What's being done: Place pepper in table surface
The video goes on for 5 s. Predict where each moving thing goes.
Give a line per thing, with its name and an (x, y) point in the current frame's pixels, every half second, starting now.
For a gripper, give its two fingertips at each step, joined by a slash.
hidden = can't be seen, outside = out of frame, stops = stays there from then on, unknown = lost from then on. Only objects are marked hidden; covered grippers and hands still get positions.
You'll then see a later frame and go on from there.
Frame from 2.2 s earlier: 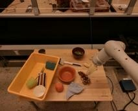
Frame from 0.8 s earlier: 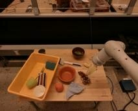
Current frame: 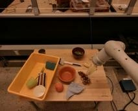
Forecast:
robot's right gripper: (88, 72)/(89, 60) (87, 70)/(89, 57) (83, 57)/(87, 46) (81, 50)/(85, 40) (81, 50)/(85, 40) (77, 53)/(81, 44) (76, 53)/(81, 44) (78, 54)/(83, 46) (79, 53)/(83, 47) (78, 53)/(82, 46) (79, 54)/(82, 47)

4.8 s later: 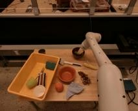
small green pepper: (78, 53) (78, 53) (78, 53) (78, 53) (78, 53) (81, 47) (88, 44) (89, 46) (91, 53) (91, 56) (90, 56)
robot's right gripper: (78, 53)/(82, 47) (79, 55)/(82, 48) (78, 56)/(81, 49) (78, 54)/(79, 52) (78, 53)/(79, 53) (81, 49)/(81, 49) (90, 44)/(91, 43) (91, 45)/(92, 44) (95, 54)/(96, 54) (94, 56)/(95, 56) (93, 56)/(93, 56)

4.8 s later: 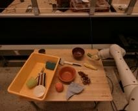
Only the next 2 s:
robot's right gripper: (93, 56)/(94, 56) (92, 56)/(92, 56) (91, 56)/(92, 56) (90, 57)/(92, 55) (88, 59)/(94, 53)

